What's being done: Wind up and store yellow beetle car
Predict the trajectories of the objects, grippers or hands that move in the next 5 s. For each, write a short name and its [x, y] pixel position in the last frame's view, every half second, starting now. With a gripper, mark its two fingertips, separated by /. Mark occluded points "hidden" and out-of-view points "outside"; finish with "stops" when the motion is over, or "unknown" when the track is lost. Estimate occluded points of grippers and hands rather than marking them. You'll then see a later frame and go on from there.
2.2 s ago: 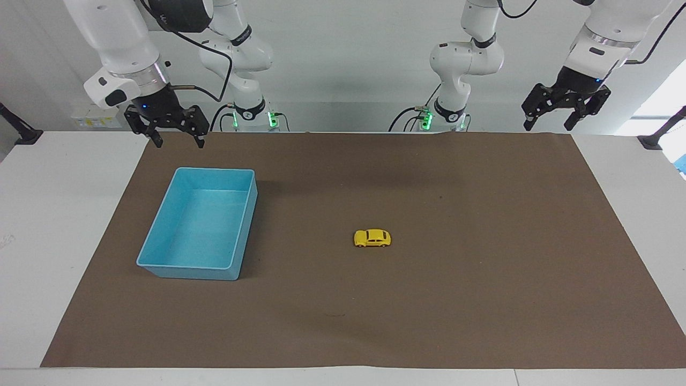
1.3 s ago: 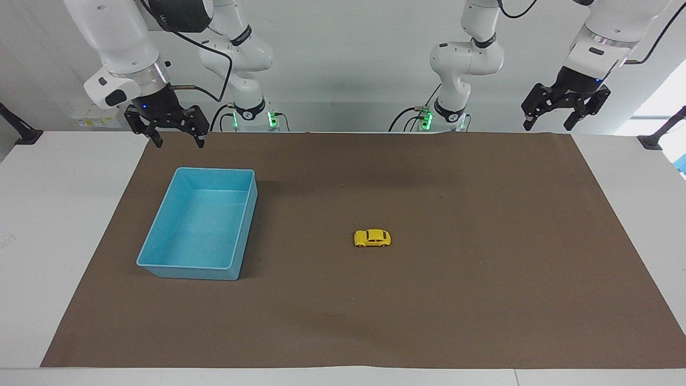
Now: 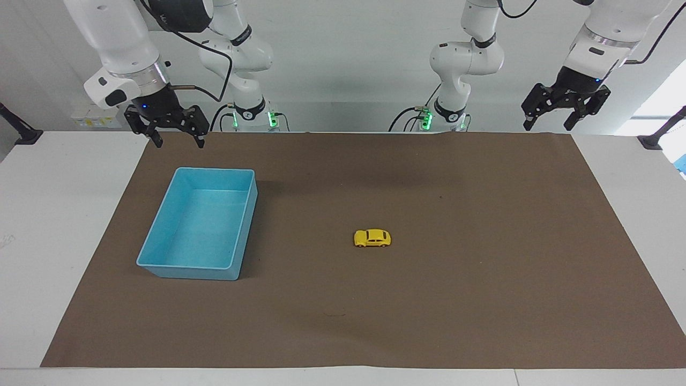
robot's left gripper: [529, 128]/[567, 127] [529, 128]/[567, 127] [529, 128]/[567, 127] [529, 128]/[567, 127] [529, 128]/[566, 128] [529, 133]/[564, 128] [525, 143]/[550, 130] [524, 148]/[544, 131] [527, 148]/[546, 131] [525, 154]/[537, 134] [497, 182]/[492, 155]

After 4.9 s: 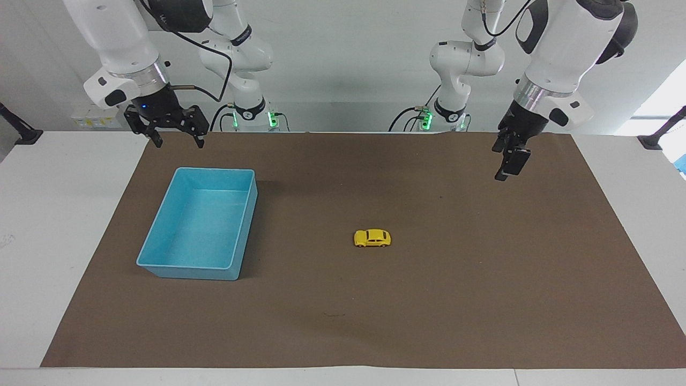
yellow toy beetle car: [372, 238] [372, 238] [372, 238] [372, 238] [372, 238] [372, 238] [372, 238] [371, 237] [371, 234] [385, 233] [403, 233]
robot's left gripper: [501, 178]/[498, 152] [473, 198]/[460, 171] [425, 217]/[416, 189] [401, 228]/[392, 201] [387, 234]/[379, 207] [372, 241]/[365, 216] [376, 245]/[369, 220] [374, 240]/[370, 228] [375, 240]/[373, 228] [390, 240]/[387, 228] [408, 240]/[405, 228]

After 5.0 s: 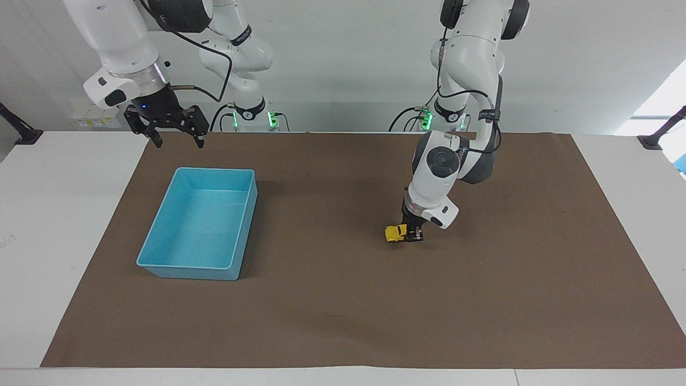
yellow toy beetle car: [403, 233] [397, 233] [349, 237] [291, 243] [267, 247] stops
robot's left gripper: [408, 240]/[405, 228] [416, 245]/[410, 221] [419, 243]/[412, 216] [419, 243]/[412, 216] [419, 243]/[412, 216] [426, 245]/[418, 218] [443, 244]/[433, 217] [473, 236]/[462, 208] [495, 218]/[492, 192] [496, 198]/[514, 180] [514, 173]/[547, 168]
robot's right gripper: [161, 144]/[200, 145] [161, 144]/[200, 145] [161, 144]/[200, 145] [161, 144]/[200, 145] [161, 144]/[200, 145] [161, 144]/[200, 145] [166, 145]/[205, 145] [179, 163]/[217, 163] [200, 180]/[236, 183] [212, 182]/[243, 193] [233, 192]/[257, 211]

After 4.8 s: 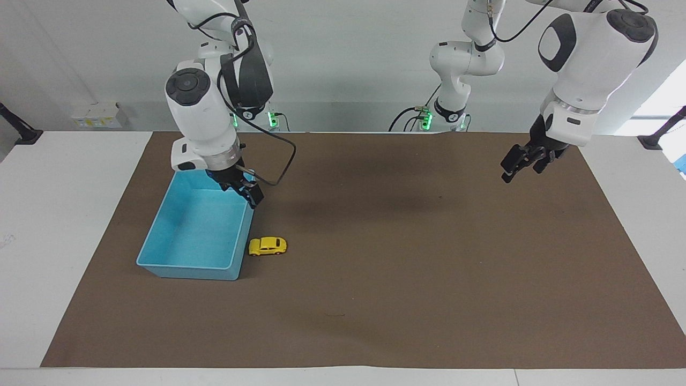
yellow toy beetle car: [267, 247] [267, 247] [267, 247] [267, 247] [267, 247] [267, 247] [268, 248] [271, 246] [268, 238] [265, 223] [260, 207]
robot's left gripper: [508, 180]/[537, 171] [520, 161]/[556, 160] [526, 135]/[564, 134] [526, 127]/[566, 128] [529, 132]/[568, 132] stops
robot's right gripper: [227, 189]/[253, 205] [244, 201]/[259, 225] [260, 212]/[263, 240] [266, 228]/[267, 254] [269, 233]/[270, 258] [269, 234]/[271, 259] [269, 242]/[270, 254] [271, 240]/[273, 252] [269, 232]/[270, 245] [266, 218]/[267, 231] [262, 200]/[263, 213]

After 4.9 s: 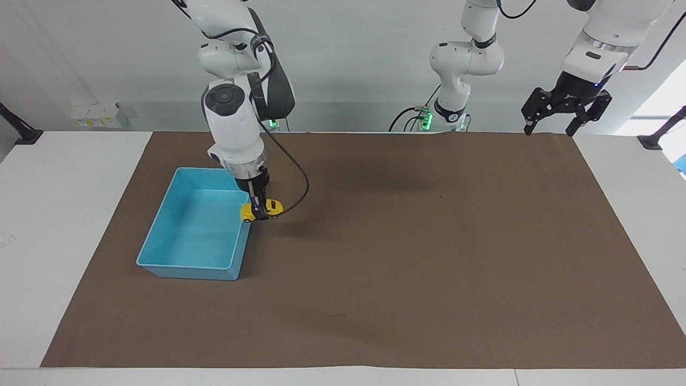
yellow toy beetle car: [262, 210] [252, 194] [231, 190] [209, 187] [183, 187] [172, 187] [178, 197] [190, 209] [201, 219] [206, 225] [210, 224]
robot's right gripper: [263, 204]/[264, 217] [252, 187]/[256, 200] [234, 177]/[243, 188] [208, 179]/[221, 188] [179, 180]/[194, 185] [163, 179]/[182, 181] [172, 190]/[190, 191] [185, 204]/[202, 205] [195, 213]/[211, 213] [202, 220]/[216, 220] [193, 219]/[222, 219]

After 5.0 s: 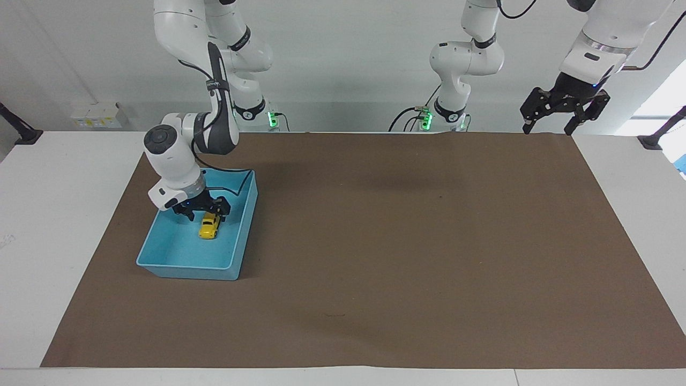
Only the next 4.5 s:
robot's right gripper: [193, 219]/[222, 219] [182, 211]/[213, 212] [173, 203]/[206, 204] [158, 181]/[195, 183] [150, 164]/[188, 166] [149, 154]/[188, 156] stops

